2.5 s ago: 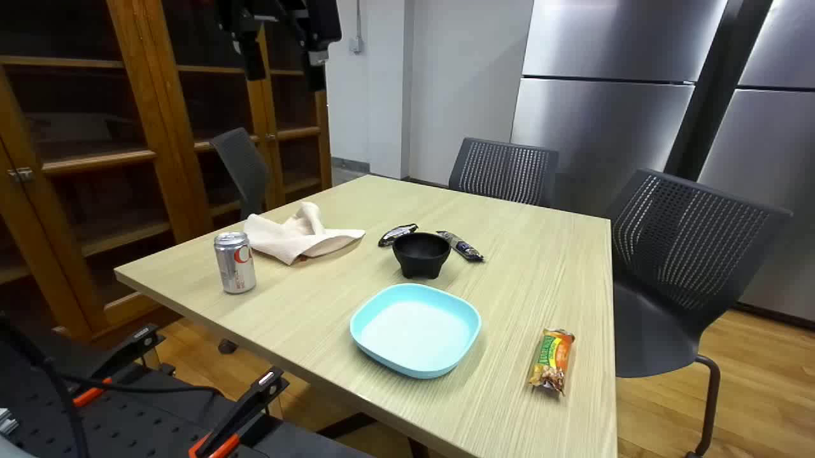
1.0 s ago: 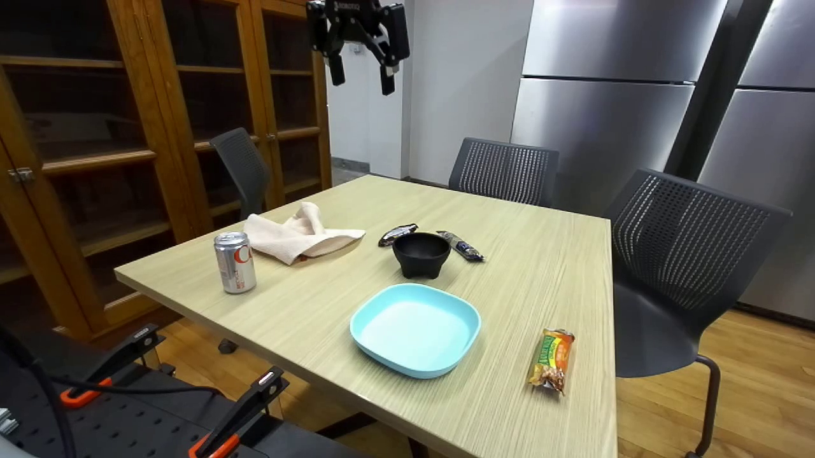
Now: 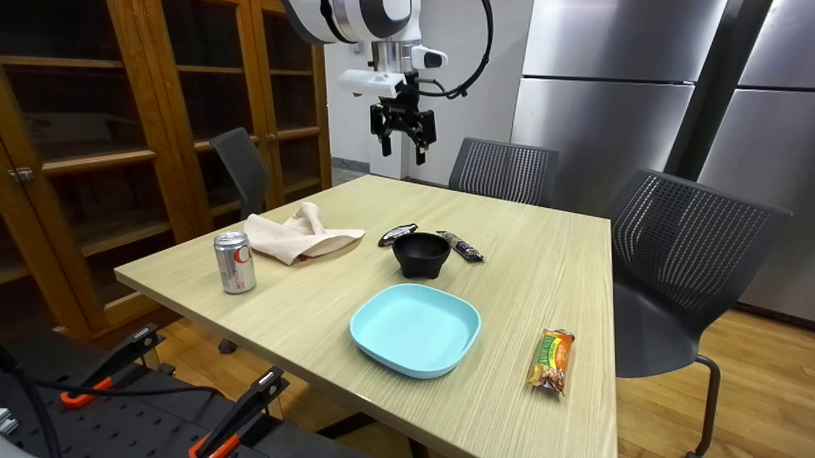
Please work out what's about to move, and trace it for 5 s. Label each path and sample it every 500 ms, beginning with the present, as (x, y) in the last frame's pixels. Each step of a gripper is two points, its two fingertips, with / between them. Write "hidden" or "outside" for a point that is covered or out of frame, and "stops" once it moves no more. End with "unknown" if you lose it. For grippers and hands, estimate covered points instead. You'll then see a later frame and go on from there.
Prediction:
black wrapped snack bar: (397, 234) (397, 234) (397, 234) (397, 234) (397, 234) (397, 234) (397, 234) (398, 234) (399, 232) (392, 219) (374, 213)
gripper: (421, 164)/(389, 157) (427, 184)/(398, 178) (428, 183)/(398, 176) (421, 186)/(390, 182) (410, 208)/(380, 203) (409, 227)/(380, 222) (413, 239)/(384, 234) (408, 241)/(392, 237) (402, 240)/(398, 239) (396, 224)/(392, 223) (375, 217)/(371, 217)

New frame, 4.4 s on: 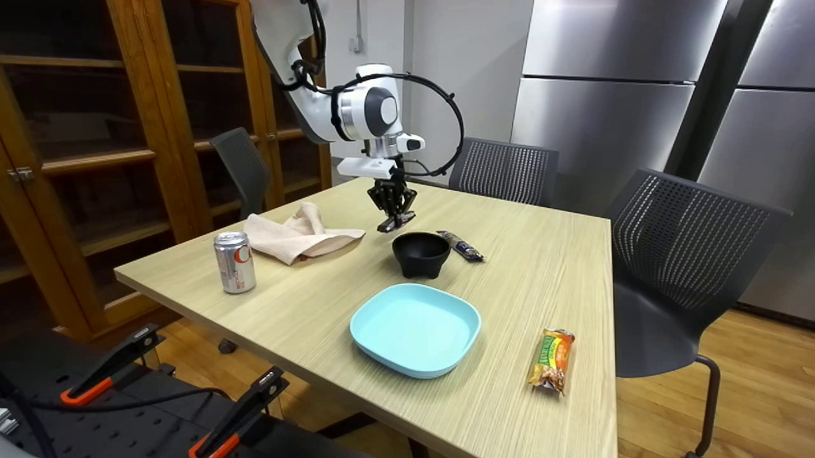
black wrapped snack bar: (396, 221) (375, 211) (381, 230) (390, 251) (396, 274) (389, 287) (388, 301) (393, 313) stops
gripper: (398, 228)/(394, 227) (378, 217)/(373, 216) (386, 225)/(381, 225) (402, 247)/(397, 246) (401, 279)/(395, 278) (391, 296)/(385, 295) (394, 301)/(381, 298) (412, 293)/(373, 285) (443, 280)/(392, 278) (479, 294)/(423, 291) (499, 309)/(441, 298)

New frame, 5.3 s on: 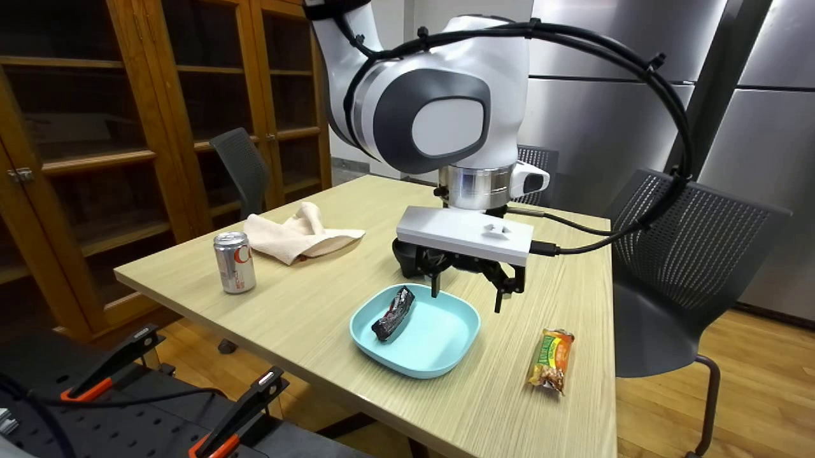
orange and green granola bar: (551, 361) (551, 361) (551, 361) (551, 361) (551, 361) (551, 361) (551, 361) (555, 359) (560, 355) (564, 352) (547, 330)
gripper: (496, 308)/(438, 297) (496, 309)/(438, 297) (505, 303)/(447, 291) (535, 291)/(479, 278) (564, 308)/(507, 292) (583, 333)/(524, 313) (592, 363)/(530, 342) (591, 374)/(528, 352) (577, 371)/(547, 361) (580, 366)/(552, 357) (576, 332)/(547, 324)

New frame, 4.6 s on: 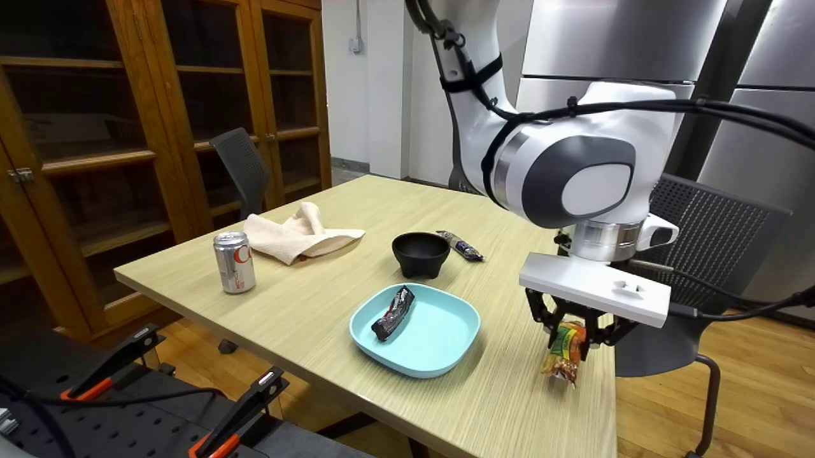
orange and green granola bar: (565, 351) (542, 325) (497, 312) (442, 310) (414, 312) (404, 317) stops
gripper: (582, 359)/(554, 350) (569, 327)/(541, 319) (513, 318)/(487, 311) (455, 314)/(432, 308) (424, 316)/(402, 310) (420, 318)/(396, 312) (443, 290)/(392, 279) (461, 247)/(410, 242) (474, 228)/(423, 226) (477, 227)/(425, 225) (502, 203)/(452, 205)

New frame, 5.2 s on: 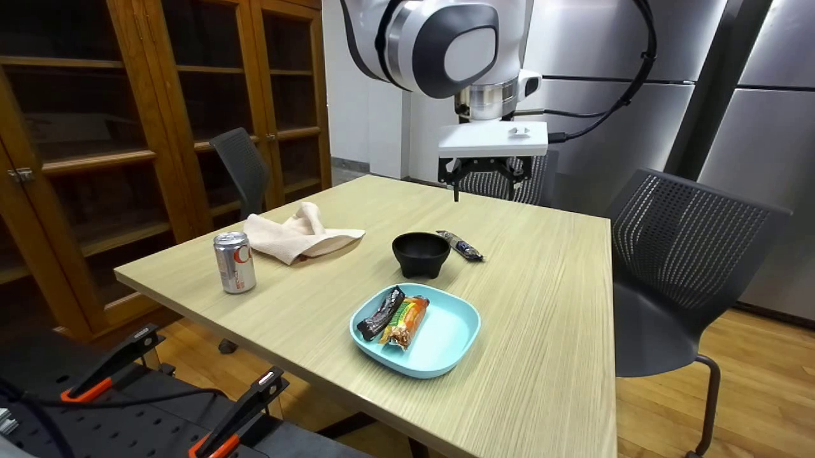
gripper: (508, 199)/(459, 202) (500, 194)/(457, 199) (500, 205)/(460, 212) (494, 213)/(455, 218) (486, 221)/(448, 226) (486, 228)/(449, 233) (486, 228)/(449, 233) (483, 235)/(447, 239) (482, 239)/(446, 242) stops

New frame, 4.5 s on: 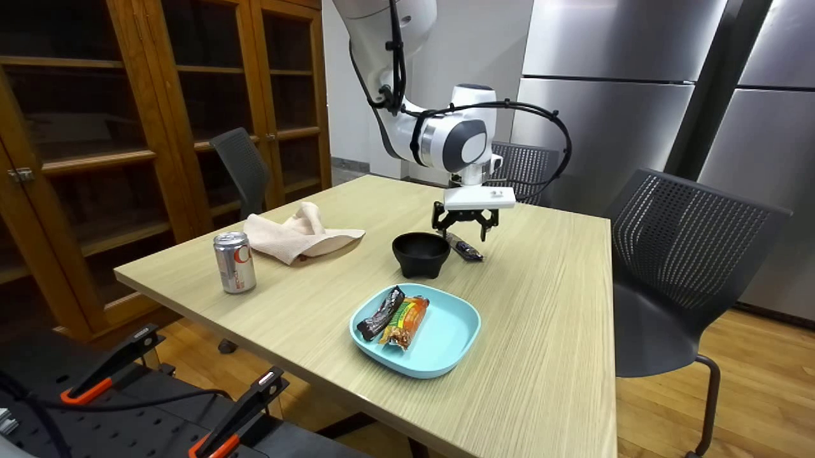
dark blue wrapped snack bar: (461, 246) (463, 246) (465, 247) (470, 242) (476, 235) (472, 242) (472, 252) (469, 262) (450, 280) (434, 305) (437, 316)
gripper: (481, 242)/(446, 244) (481, 245)/(446, 248) (473, 249)/(455, 251) (470, 249)/(461, 249) (481, 241)/(472, 241) (479, 247)/(470, 246) (480, 257)/(470, 256) (479, 265)/(468, 264) (460, 280)/(449, 278) (441, 304)/(429, 302) (455, 315)/(443, 312)

